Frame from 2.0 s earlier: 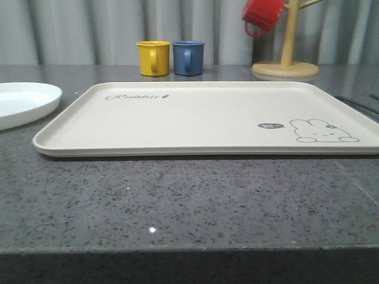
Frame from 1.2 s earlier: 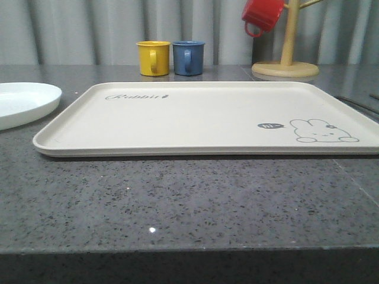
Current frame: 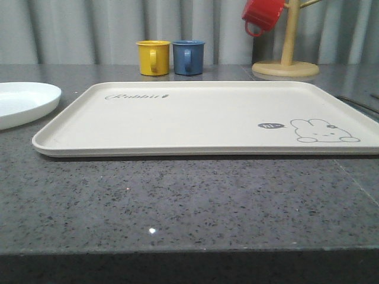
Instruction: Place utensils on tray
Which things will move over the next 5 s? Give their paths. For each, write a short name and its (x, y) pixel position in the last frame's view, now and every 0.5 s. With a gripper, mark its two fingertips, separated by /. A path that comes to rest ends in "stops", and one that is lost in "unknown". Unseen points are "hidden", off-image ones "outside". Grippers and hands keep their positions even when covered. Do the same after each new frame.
white plate: (1, 105) (1, 105) (1, 105) (1, 105) (1, 105) (1, 105) (9, 96) (50, 52) (153, 77) (150, 104) (149, 112)
robot's left gripper: outside outside outside outside outside (6, 98)/(24, 106) (12, 113)/(16, 115) (55, 42)/(56, 43) (187, 70)/(187, 70) (183, 109)/(185, 111) (168, 79)/(180, 90)

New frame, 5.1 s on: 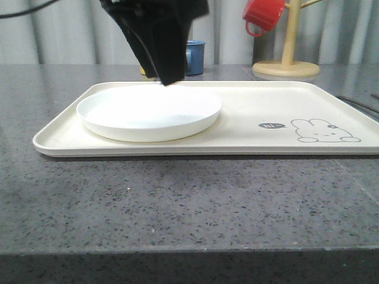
metal fork: (370, 111) (370, 111) (370, 111) (370, 111) (370, 111) (370, 111) (370, 111) (370, 111) (370, 111) (372, 105) (351, 87)
robot's left gripper: (163, 61)/(172, 69) (34, 0)/(34, 0) outside outside outside stops
robot's right gripper: outside outside outside outside outside outside outside outside (368, 113)/outside (376, 115)/outside outside

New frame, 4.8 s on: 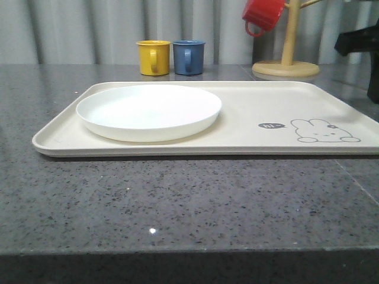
metal fork: (374, 95) (313, 74) (268, 80) (253, 110) (251, 118) stops
robot's right gripper: outside (348, 22)/(354, 22) (252, 75)/(258, 75) (248, 105)/(253, 105) (237, 107)/(258, 108) (286, 40)/(322, 40) outside outside outside outside outside

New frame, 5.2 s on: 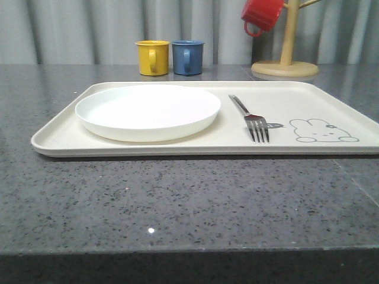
robot's right gripper: outside (336, 75)/(349, 76) (297, 108)/(309, 109) (292, 115)/(304, 116) (284, 113)/(311, 115) outside outside outside outside outside (369, 69)/(375, 69)

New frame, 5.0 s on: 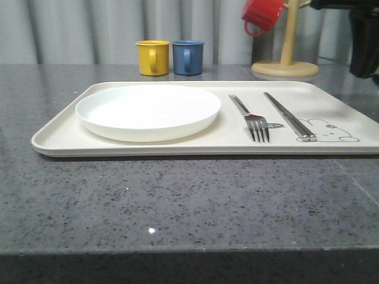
metal spoon: (364, 73) (334, 118) stops
robot's right gripper: (368, 69)/(374, 70) (327, 108)/(332, 109) (323, 112)/(334, 112) (330, 58)/(357, 59) outside outside outside outside stops

